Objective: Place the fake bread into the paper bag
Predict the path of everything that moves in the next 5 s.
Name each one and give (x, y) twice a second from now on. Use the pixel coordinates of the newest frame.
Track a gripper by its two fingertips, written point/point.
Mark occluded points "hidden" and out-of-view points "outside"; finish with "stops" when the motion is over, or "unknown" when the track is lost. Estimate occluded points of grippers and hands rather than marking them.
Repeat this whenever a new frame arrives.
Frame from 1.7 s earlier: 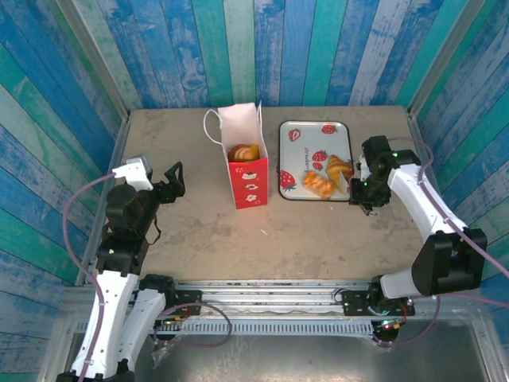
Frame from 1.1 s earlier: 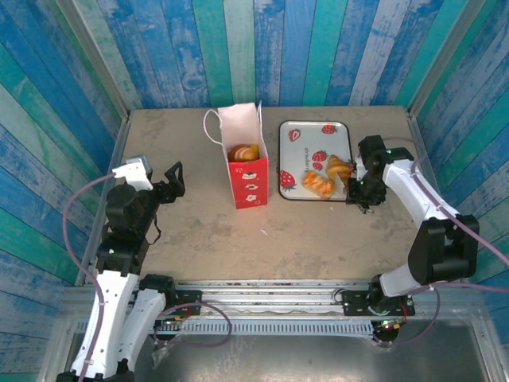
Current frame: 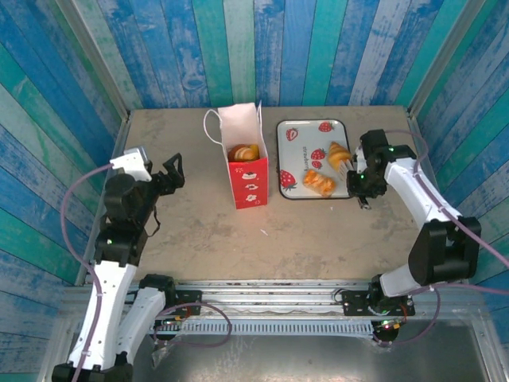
croissant: (340, 157) (328, 114) (290, 90) (241, 84) (225, 100) (231, 119) (235, 130) (236, 142) (235, 151) (234, 152) (232, 147)
tongs with white tips: (354, 182) (347, 157) (318, 144) (280, 143) (261, 154) (262, 165) (263, 169) (261, 167) (260, 158) (281, 131) (354, 144)
robot's left gripper: (152, 162)/(179, 155) (169, 109)/(196, 106) (195, 110)/(215, 110) (208, 115)/(212, 115) (203, 118)/(204, 118) (197, 115)/(198, 115) (197, 115)/(198, 115) (197, 115)/(198, 115) (196, 115)/(199, 116) (182, 110)/(199, 111) (161, 108)/(192, 109)
robot's right gripper: (350, 193)/(356, 194) (350, 167)/(356, 167) (325, 151)/(330, 150) (275, 157)/(280, 155) (260, 168)/(265, 166) (260, 180)/(266, 178) (263, 183)/(271, 180) (260, 183)/(273, 178) (252, 177)/(266, 172) (269, 147)/(283, 142) (348, 148)/(366, 149)

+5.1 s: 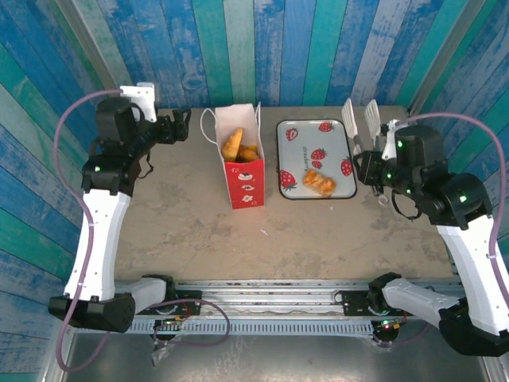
braided bread roll: (319, 183) (319, 183) (319, 183) (319, 183) (319, 183) (319, 183) (318, 182) (318, 161) (319, 134) (311, 104) (228, 100)
tongs with white tips: (369, 149) (368, 184) (359, 184) (353, 186) (350, 188) (346, 192) (341, 197) (342, 184) (343, 167) (338, 149) (267, 146)
robot's left gripper: (158, 109)/(189, 111) (160, 141)/(189, 139) (166, 168)/(192, 165) (167, 170)/(193, 166) (168, 169)/(193, 166) (168, 170)/(194, 166) (168, 170)/(194, 166) (169, 170)/(194, 166) (163, 153)/(190, 148) (188, 131)/(206, 128) (203, 127)/(204, 127)
robot's right gripper: (355, 158)/(372, 159) (357, 191)/(373, 193) (346, 196)/(362, 198) (342, 198)/(359, 199) (339, 199)/(355, 200) (340, 204)/(354, 207) (335, 205)/(348, 209) (337, 207)/(341, 208) (340, 189)/(344, 191) (329, 158)/(333, 160) (261, 159)/(264, 159)

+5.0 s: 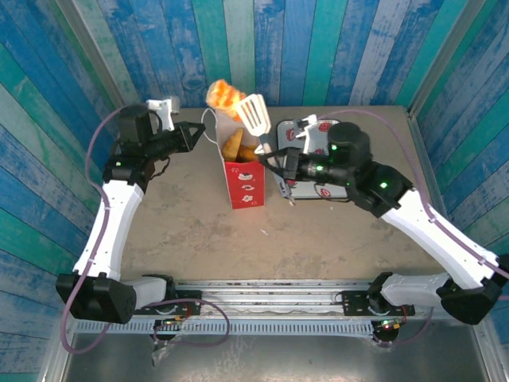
braided bread roll: (228, 100) (218, 102) (224, 110) (228, 122) (232, 137) (236, 151) stops
tongs with white tips: (267, 146) (251, 146) (254, 152) (258, 156) (261, 159) (265, 162) (264, 155) (288, 125) (337, 145) (352, 167) (344, 187)
robot's left gripper: (203, 127)/(204, 127) (200, 131)/(201, 131) (201, 127)/(206, 127) (196, 129)/(197, 128) (194, 128)/(194, 128) (194, 128)/(194, 128) (195, 128)/(195, 128) (187, 129)/(201, 127) (167, 130)/(194, 127) (145, 142)/(174, 136) (135, 162)/(164, 153)
robot's right gripper: (262, 158)/(265, 159) (245, 158)/(248, 159) (247, 162)/(251, 163) (255, 173)/(259, 174) (259, 178)/(267, 179) (257, 176)/(269, 178) (257, 168)/(268, 170) (278, 139)/(287, 139) (341, 145)/(353, 148) (342, 174)/(355, 177) (330, 194)/(342, 196)

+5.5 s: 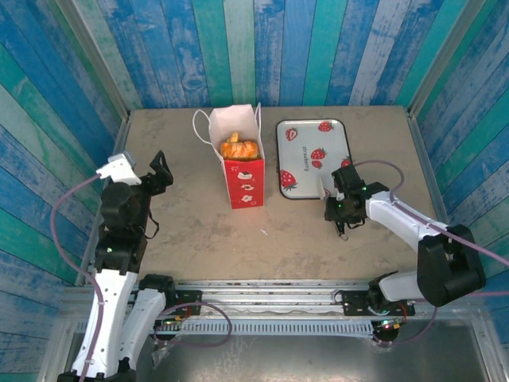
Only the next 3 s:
tongs with white tips: (336, 204) (333, 210) stops
robot's left gripper: (133, 163)/(161, 153) (130, 164)/(159, 153) (132, 164)/(160, 153) (139, 182)/(163, 167) (137, 188)/(161, 174) (146, 185)/(172, 176) (156, 172)/(183, 168)
robot's right gripper: (327, 214)/(340, 216) (323, 221)/(339, 224) (321, 205)/(344, 209) (351, 172)/(382, 179) (359, 181)/(388, 186) (353, 174)/(382, 176) (352, 171)/(381, 173)

